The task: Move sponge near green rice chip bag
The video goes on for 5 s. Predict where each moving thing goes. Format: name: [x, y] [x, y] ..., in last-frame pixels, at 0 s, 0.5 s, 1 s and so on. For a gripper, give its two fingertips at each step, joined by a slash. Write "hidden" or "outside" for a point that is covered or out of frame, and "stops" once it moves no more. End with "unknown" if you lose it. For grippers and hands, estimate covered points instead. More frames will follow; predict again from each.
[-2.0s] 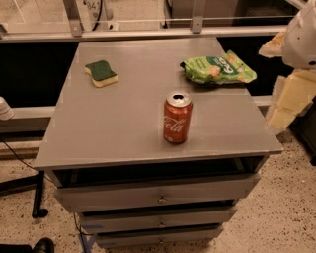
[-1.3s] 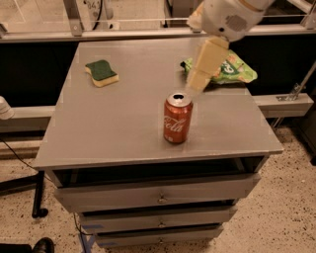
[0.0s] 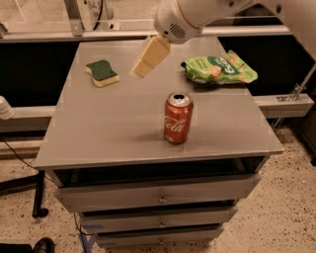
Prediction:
green and yellow sponge: [102, 74] [102, 74] [102, 74] [102, 74] [102, 74] [102, 73] [101, 72] [106, 66] [134, 54] [172, 47] [211, 47]
robot gripper with yellow fingers: [135, 76]/[135, 65] [116, 73]/[117, 61] [106, 77]/[108, 64] [99, 86]/[102, 70] [97, 88]/[100, 72] [97, 87]/[100, 73] [98, 83]/[100, 75] [105, 77]/[106, 70] [134, 67]/[134, 59] [170, 61]/[170, 52] [208, 64]/[208, 54]

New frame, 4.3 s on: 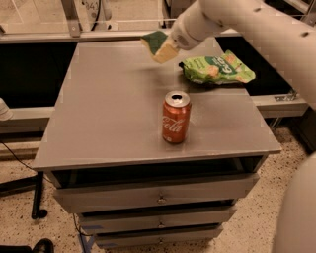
green and yellow sponge: [159, 46] [198, 47] [230, 49] [239, 71] [236, 89] [231, 99] [231, 100] [227, 91] [224, 88] [223, 89] [221, 89]
green rice chip bag: [218, 69] [218, 69] [218, 69] [218, 69] [218, 69] [218, 69] [218, 69] [215, 67] [214, 65] [213, 64] [212, 63]
robot gripper with yellow fingers: [157, 60]/[157, 52] [195, 63]/[195, 53] [227, 65]/[226, 55] [237, 87]/[235, 76] [236, 104]/[234, 92] [232, 113]/[230, 101] [232, 114]/[230, 102] [227, 105]/[225, 94] [224, 102]/[223, 90] [222, 103]/[222, 88] [220, 105]/[220, 86]

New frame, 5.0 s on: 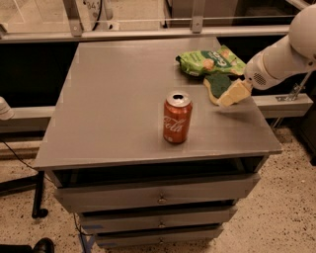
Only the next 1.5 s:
robot gripper with yellow fingers: [220, 105]/[220, 86] [216, 106]/[217, 86] [233, 108]/[233, 90] [250, 113]/[251, 96]

